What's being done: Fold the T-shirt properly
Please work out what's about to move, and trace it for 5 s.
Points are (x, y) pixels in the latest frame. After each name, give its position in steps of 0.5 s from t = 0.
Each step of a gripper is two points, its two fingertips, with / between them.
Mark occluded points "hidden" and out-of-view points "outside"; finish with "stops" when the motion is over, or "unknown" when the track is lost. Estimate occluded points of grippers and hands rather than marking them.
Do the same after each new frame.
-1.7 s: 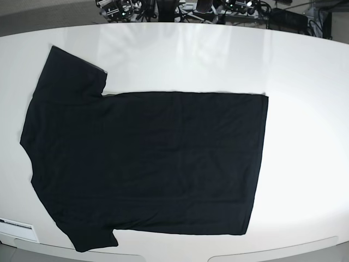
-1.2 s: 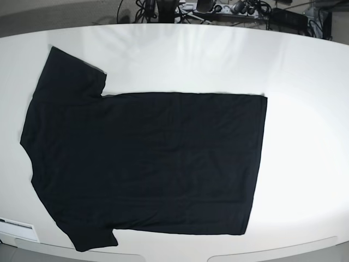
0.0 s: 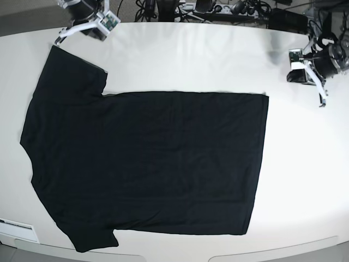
black T-shirt: (136, 155) (136, 155) (135, 156) (136, 159) (143, 130) (143, 95) (142, 111) (142, 121) (142, 124) (142, 124) (142, 113)
robot's left gripper: (285, 75)/(285, 74) (267, 85)/(269, 70) (242, 98)/(242, 97) (242, 102)/(243, 102) (270, 73)/(270, 72) (273, 34)/(274, 33) (262, 73)/(262, 73) (263, 108)/(262, 107) (267, 136)/(259, 122) (247, 128)/(246, 128) (232, 98)/(232, 98)
robot's right gripper: (105, 37)/(104, 37) (106, 52)/(105, 52) (97, 52)/(85, 62) (71, 74)/(70, 75) (56, 51)/(54, 52) (51, 10)/(49, 12) (55, 71)/(54, 72) (58, 105)/(57, 106) (59, 118)/(39, 128) (64, 110)/(63, 110) (66, 79)/(65, 79)

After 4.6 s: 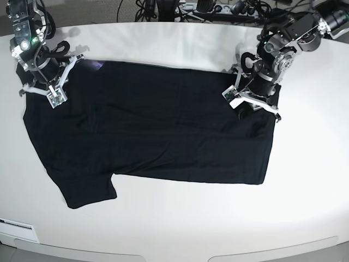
black T-shirt: (142, 124) (142, 111) (141, 85) (140, 79) (140, 79) (140, 79) (140, 79) (140, 79) (144, 80) (152, 83) (156, 72)
robot's left gripper: (237, 121)/(236, 120) (233, 87)/(233, 87) (240, 53)/(240, 53) (253, 89)/(253, 89) (279, 123)/(275, 121) (256, 125)/(248, 126) (251, 120)/(251, 120) (252, 120)/(251, 120) (250, 120)/(250, 120) (250, 147)/(250, 147) (267, 125)/(267, 125)
robot's right gripper: (68, 101)/(68, 101) (65, 71)/(64, 71) (65, 41)/(64, 41) (58, 59)/(41, 69) (52, 74)/(31, 83) (51, 81)/(30, 90) (63, 149)/(44, 154) (62, 174)/(50, 169) (86, 166)/(85, 166) (78, 151)/(77, 151) (67, 106)/(65, 108)

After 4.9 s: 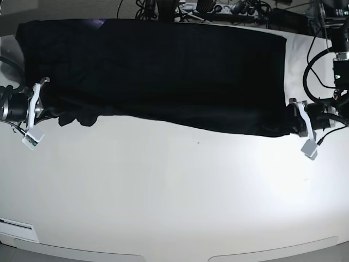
black T-shirt: (156, 74) (155, 65) (152, 58) (152, 58) (154, 59) (142, 67) (130, 75) (124, 78) (147, 82) (157, 87) (145, 89)
robot's left gripper: (263, 128)/(263, 128) (262, 104)/(261, 103) (255, 77)/(255, 77) (262, 76)/(255, 61) (280, 104)/(270, 90) (285, 103)/(275, 91) (265, 82)/(254, 80) (226, 85)/(217, 84) (261, 96)/(260, 96) (263, 102)/(262, 101) (206, 107)/(205, 106)
robot's right gripper: (67, 112)/(65, 114) (58, 92)/(57, 93) (57, 82)/(55, 83) (60, 96)/(55, 104) (87, 76)/(86, 76) (58, 91)/(58, 91) (63, 98)/(48, 99) (64, 99)/(48, 101) (69, 119)/(68, 120) (76, 100)/(76, 100) (80, 98)/(79, 98)

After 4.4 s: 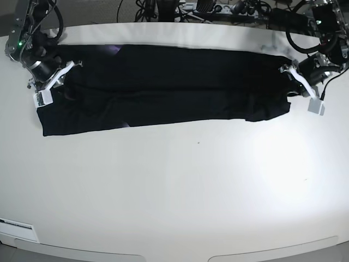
black T-shirt: (159, 87) (148, 88) (136, 90) (125, 92) (125, 92) (125, 92) (128, 91) (120, 92) (105, 95) (106, 95) (110, 97)
robot's left gripper: (267, 101)/(266, 101) (222, 104)/(221, 102) (172, 106)/(171, 105) (171, 121)/(161, 110) (175, 105)/(175, 105) (180, 97)/(180, 96) (178, 96)/(178, 95) (175, 97)/(170, 91) (183, 96)/(179, 90) (184, 96)/(179, 90) (181, 97)/(177, 91)
robot's right gripper: (77, 98)/(76, 98) (80, 98)/(79, 99) (80, 98)/(80, 98) (90, 95)/(77, 99) (94, 98)/(80, 105) (53, 100)/(37, 100) (73, 102)/(67, 100) (34, 115)/(31, 116) (59, 123)/(55, 124) (97, 114)/(94, 115) (154, 84)/(140, 107)

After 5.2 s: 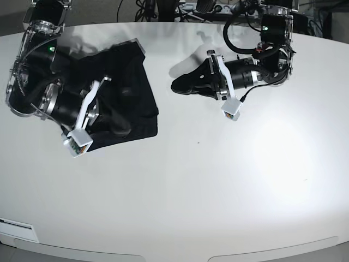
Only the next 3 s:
robot's left gripper: (175, 91)/(175, 91) (108, 59)/(108, 58) (124, 66)/(124, 65) (147, 114)/(147, 114) (151, 120)/(151, 119) (186, 119)/(186, 119) (223, 54)/(223, 54)
robot's right gripper: (136, 120)/(133, 124) (97, 163)/(97, 164) (101, 129)/(100, 129) (85, 76)/(84, 77) (85, 85)/(84, 86) (75, 110)/(74, 110) (33, 73)/(32, 73)

